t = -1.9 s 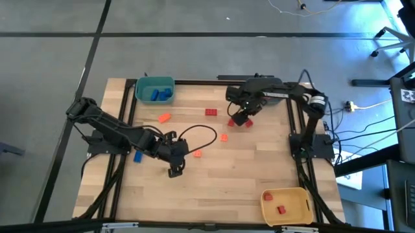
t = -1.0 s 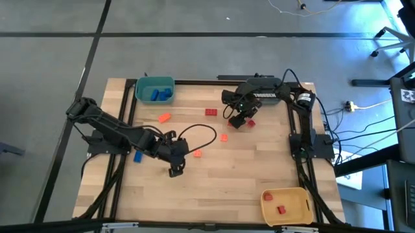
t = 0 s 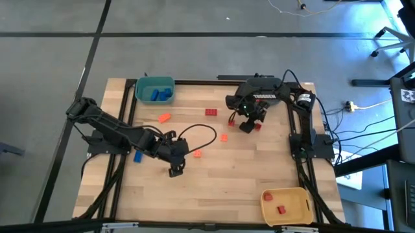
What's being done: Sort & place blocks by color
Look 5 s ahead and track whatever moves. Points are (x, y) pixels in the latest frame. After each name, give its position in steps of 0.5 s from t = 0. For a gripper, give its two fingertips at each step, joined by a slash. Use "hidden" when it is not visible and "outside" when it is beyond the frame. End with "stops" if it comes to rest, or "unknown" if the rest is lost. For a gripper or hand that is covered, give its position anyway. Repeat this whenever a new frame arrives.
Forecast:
robot's right gripper: (257, 129)/(262, 123) (260, 135)/(264, 129) (250, 128)/(254, 121) (257, 132)/(258, 124) (256, 132)/(256, 124) (254, 131)/(254, 123) (255, 133)/(255, 126) (255, 132)/(254, 124) (254, 131)/(254, 123) stops

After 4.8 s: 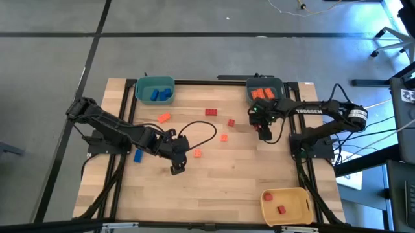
robot's left gripper: (185, 151)/(186, 158) (185, 151)/(186, 157) (185, 151)/(186, 157) (185, 151)/(186, 157) (185, 151)/(186, 157) (185, 151)/(186, 157) (185, 151)/(187, 157) (185, 151)/(186, 157) (185, 151)/(186, 157) (184, 151)/(186, 157) (195, 152)/(195, 159)
robot's right gripper: (257, 131)/(256, 123) (256, 129)/(255, 121) (253, 126)/(253, 118) (257, 123)/(254, 115) (258, 124)/(254, 116) (258, 125)/(254, 118) (258, 127)/(254, 119) (257, 126)/(255, 122) (260, 131)/(259, 126) (264, 146)/(262, 141) (281, 176)/(280, 170)

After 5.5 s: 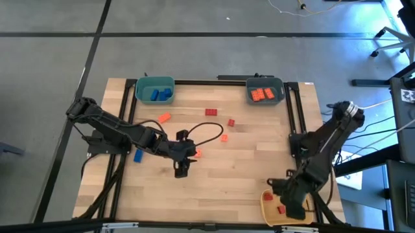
small red block: (281, 210) hidden hidden hidden hidden hidden (269, 206) hidden hidden hidden (276, 210)
robot's left gripper: (198, 154)/(197, 161) (198, 154)/(197, 161) (197, 154)/(197, 161) (197, 154)/(197, 161) (197, 154)/(197, 161) (197, 154)/(197, 161) (197, 154)/(197, 161) (197, 154)/(197, 161) (199, 147)/(200, 154) (203, 115)/(204, 121) (208, 107)/(209, 112)
robot's right gripper: (289, 205)/(289, 198) (281, 202)/(282, 196) (280, 204)/(282, 194) (276, 209)/(277, 197) (283, 204)/(284, 192) (262, 192)/(262, 179) (251, 191)/(250, 179) (263, 204)/(261, 192) (256, 189)/(255, 175) (260, 166)/(263, 151) (260, 137)/(266, 125)

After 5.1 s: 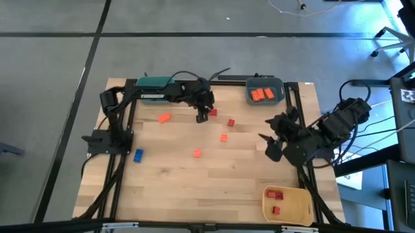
robot's left gripper: (211, 106)/(212, 112) (210, 109)/(210, 114) (209, 108)/(209, 113) (209, 108)/(209, 113) (209, 110)/(209, 115) (208, 108)/(208, 113) (212, 108)/(212, 114) (220, 105)/(220, 108) (215, 104)/(216, 109) (210, 110)/(212, 114) (210, 108)/(210, 113)

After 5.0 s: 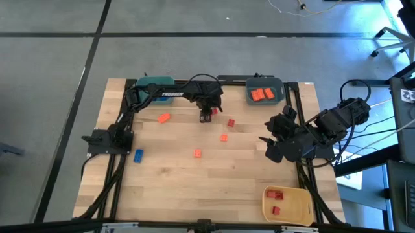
long red block: (211, 111) (212, 111) (212, 111) (214, 111) (215, 112) (215, 116) (215, 120) (215, 120) (215, 119) hidden hidden
robot's left gripper: (210, 108)/(210, 113) (209, 110)/(209, 115) (209, 111)/(209, 116) (211, 111)/(212, 116) (211, 114)/(211, 115) (213, 117)/(213, 117) (212, 121)/(212, 121) (210, 119)/(210, 121) (211, 116)/(211, 121) (213, 119)/(211, 123) (218, 118)/(216, 123)

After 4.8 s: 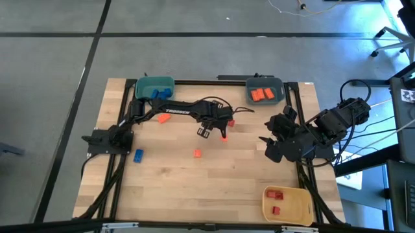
robot's left gripper: (214, 118)/(212, 123) (219, 120)/(217, 124) (217, 115)/(216, 120) (217, 116)/(215, 120) (217, 118)/(216, 123) (216, 116)/(216, 121) (216, 116)/(216, 121) (216, 116)/(216, 123) (219, 112)/(217, 121) stops

